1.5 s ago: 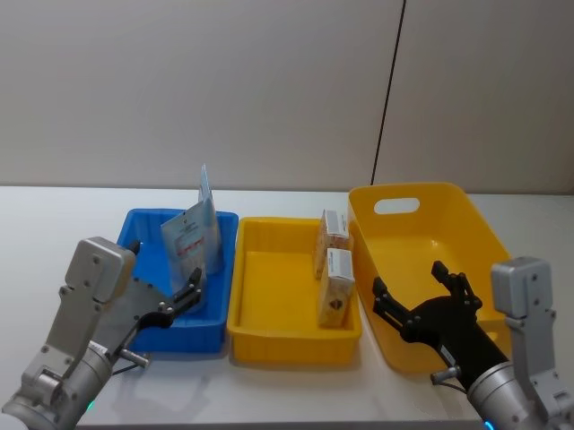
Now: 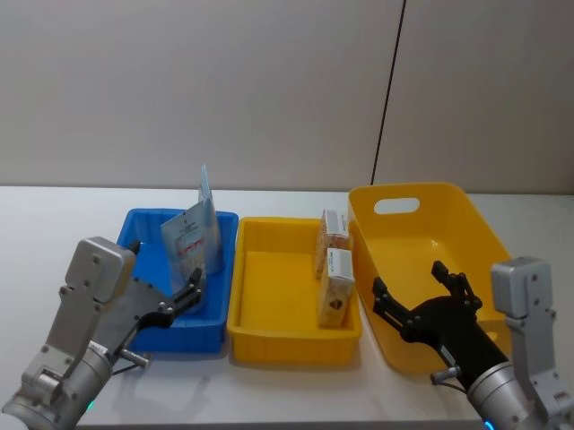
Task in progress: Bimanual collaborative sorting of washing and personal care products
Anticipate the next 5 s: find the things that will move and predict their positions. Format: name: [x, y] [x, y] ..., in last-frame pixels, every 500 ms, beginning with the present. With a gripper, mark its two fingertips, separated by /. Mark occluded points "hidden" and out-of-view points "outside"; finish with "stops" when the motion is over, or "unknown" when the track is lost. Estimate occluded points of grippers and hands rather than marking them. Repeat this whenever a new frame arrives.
light blue and white cleanser tube: [187, 256] [187, 256] [187, 256] [187, 256] [187, 256] [187, 256] [187, 256] [187, 256] [187, 256] [187, 255] [187, 242]
robot's left gripper: [139, 244]/[197, 273] [136, 244]/[193, 272] [125, 240]/[179, 262] [127, 237]/[177, 255] [137, 237]/[183, 254] [154, 235]/[196, 248] [170, 234]/[209, 246] [179, 235]/[210, 245] [187, 238]/[203, 242] [189, 237]/[202, 241] [185, 216]/[196, 220]

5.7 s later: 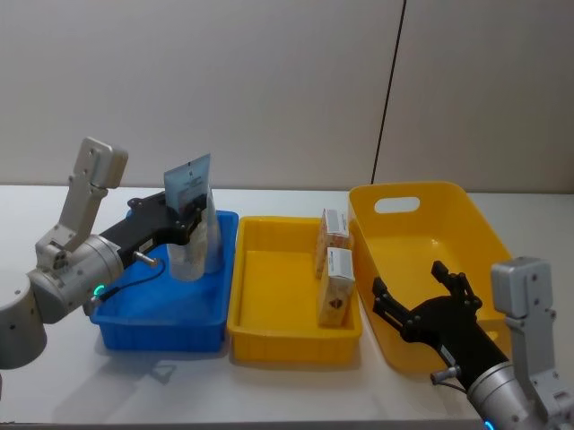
light blue and white cleanser tube: [187, 218] [224, 212] [267, 212] [291, 218] [298, 220] [303, 221] [304, 221] [304, 221] [303, 223] [303, 224] [328, 215]
robot's left gripper: [190, 193]/[203, 199] [227, 187]/[238, 194] [277, 186]/[287, 194] [302, 192]/[312, 201] [310, 194]/[320, 203] [312, 195]/[321, 204] [313, 195]/[322, 204] [313, 195]/[322, 204] [313, 195]/[322, 204] [312, 195]/[322, 204] [310, 190]/[331, 210]
robot's right gripper: [376, 280]/[434, 263] [376, 280]/[434, 263] [376, 280]/[434, 263] [372, 281]/[429, 262] [344, 279]/[400, 257] [322, 269]/[379, 248] [286, 263]/[342, 239] [268, 253]/[323, 229] [257, 246]/[307, 224] [266, 238]/[292, 227] [275, 236]/[293, 229]

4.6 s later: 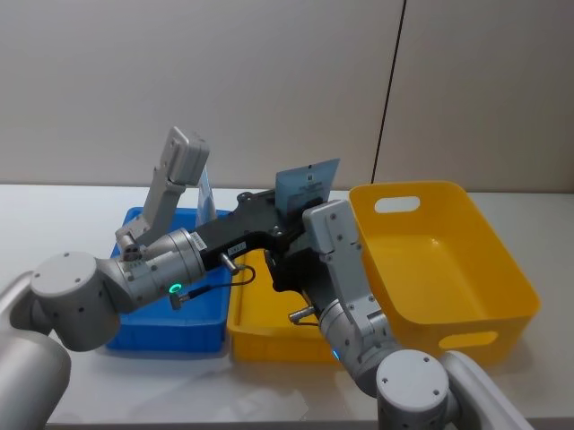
light blue and white cleanser tube: [303, 224] [335, 212] [366, 201] [405, 186] [440, 197] [468, 208] [467, 221] [459, 241] [429, 266] [406, 272] [406, 272]
robot's left gripper: [312, 195]/[322, 204] [308, 188]/[333, 211] [301, 184]/[337, 217] stops
robot's right gripper: [266, 238]/[291, 227] [279, 235]/[296, 228] [321, 223]/[336, 218] [386, 198]/[401, 195] [442, 201]/[457, 200] [454, 222]/[468, 221] [454, 230]/[468, 228] [441, 232]/[481, 228] [432, 234]/[490, 228] [429, 223]/[489, 218] [423, 197]/[484, 192]

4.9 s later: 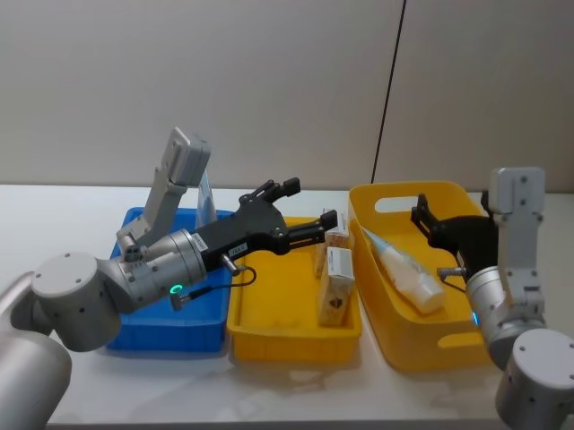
robot's left gripper: [301, 184]/[336, 217] [278, 198]/[317, 230] [240, 216]/[284, 247] [202, 230]/[251, 260] [159, 240]/[214, 270] [139, 244]/[197, 273] stops
robot's right gripper: [423, 197]/[484, 193] [416, 211]/[476, 204] [392, 252]/[451, 239] [376, 280]/[434, 263] [376, 281]/[434, 263] [376, 280]/[434, 263] [375, 281]/[433, 264] [354, 277]/[412, 262] [337, 276]/[394, 261] [325, 273]/[380, 259] [316, 276]/[369, 262]

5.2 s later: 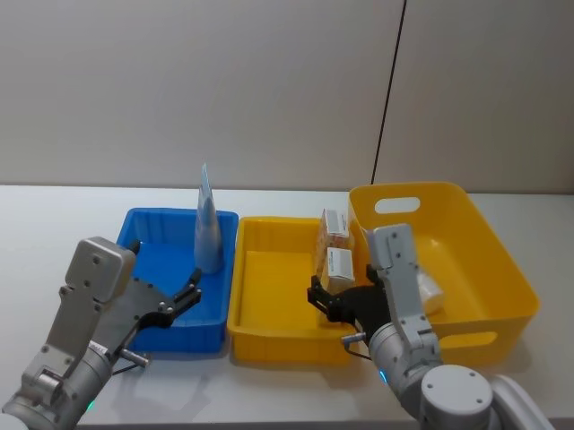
white and orange soap box: [335, 288] [335, 288] [335, 288] [335, 288] [335, 287] [333, 285] [331, 284] [351, 234] [370, 183] [423, 141] [465, 171]
robot's right gripper: [313, 278]/[366, 266] [306, 280]/[358, 268] [303, 278]/[355, 268] [305, 279]/[356, 270] [307, 279]/[358, 270] [316, 276]/[349, 270] [325, 273]/[340, 270] [323, 241]/[338, 239] [346, 180]/[361, 180] [429, 135]/[445, 137] [487, 160]/[503, 162]

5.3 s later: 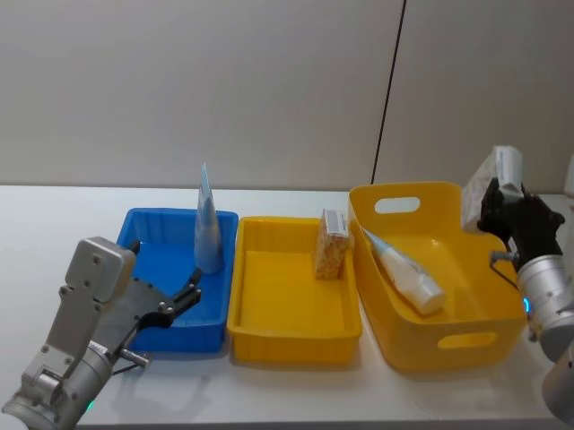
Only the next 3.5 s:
white and orange soap box: [491, 190] [482, 235] [477, 296] [481, 310] [487, 310] [492, 311] stops
robot's right gripper: [495, 181]/[512, 183] [484, 223]/[500, 223] [467, 245]/[495, 245] [452, 251]/[506, 250] [451, 230]/[508, 231] [457, 203]/[513, 204] [432, 222]/[489, 217] [386, 268]/[444, 253]

